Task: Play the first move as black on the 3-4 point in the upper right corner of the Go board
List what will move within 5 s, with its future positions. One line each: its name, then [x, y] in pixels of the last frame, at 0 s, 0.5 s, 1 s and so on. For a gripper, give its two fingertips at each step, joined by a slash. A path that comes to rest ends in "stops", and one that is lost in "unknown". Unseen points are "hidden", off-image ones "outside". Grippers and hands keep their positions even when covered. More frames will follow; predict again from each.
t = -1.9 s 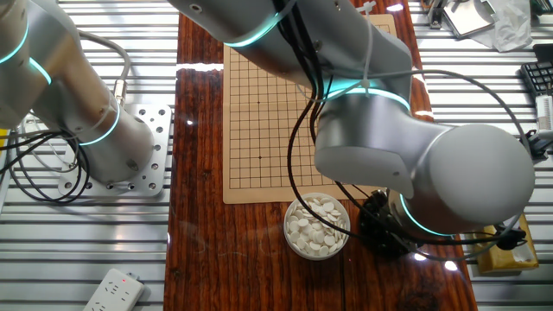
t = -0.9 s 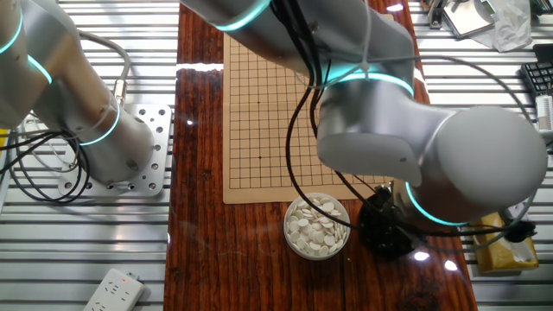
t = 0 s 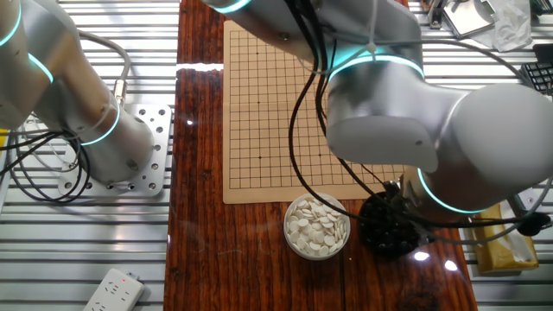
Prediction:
black Go stone: hidden hidden hidden hidden [403, 182] [402, 173] [402, 165] stops
gripper: [394, 222]/[395, 224] [395, 222]/[396, 224] [397, 217]/[397, 218] [402, 203]/[403, 205] [404, 182]/[405, 184] [402, 172]/[403, 174] [401, 164]/[401, 165] stops

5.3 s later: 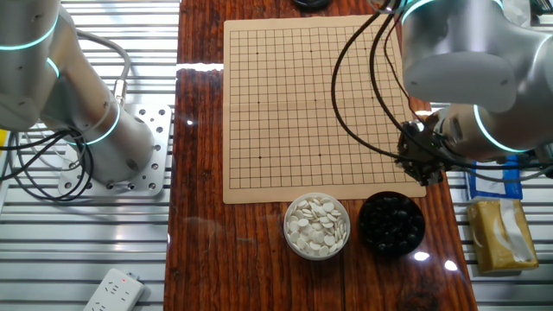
black Go stone: [400, 162] [399, 162] [395, 156] [389, 152] [387, 151] [388, 155] [388, 157] [388, 157] [386, 158] stops
gripper: [399, 162]/[400, 164] [399, 160]/[399, 162] [394, 155]/[394, 156] [387, 152]/[387, 154] [389, 151]/[389, 152] [388, 155]/[389, 156] [388, 156]/[389, 158] stops

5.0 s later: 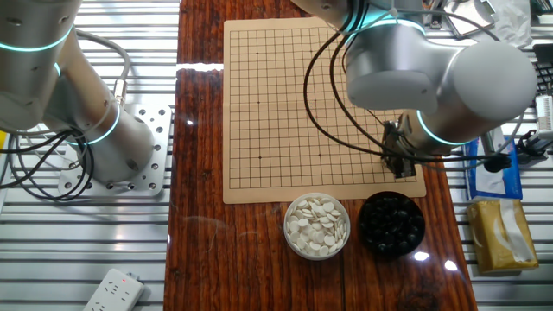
gripper: [385, 159]/[386, 160] [384, 159]/[385, 161] [384, 160]/[384, 161] [383, 157]/[385, 164] [382, 157]/[385, 165] [382, 159]/[385, 167] [382, 160]/[385, 168] [383, 158]/[385, 166] [383, 147]/[385, 155] [383, 139]/[383, 139] [381, 130]/[381, 130]

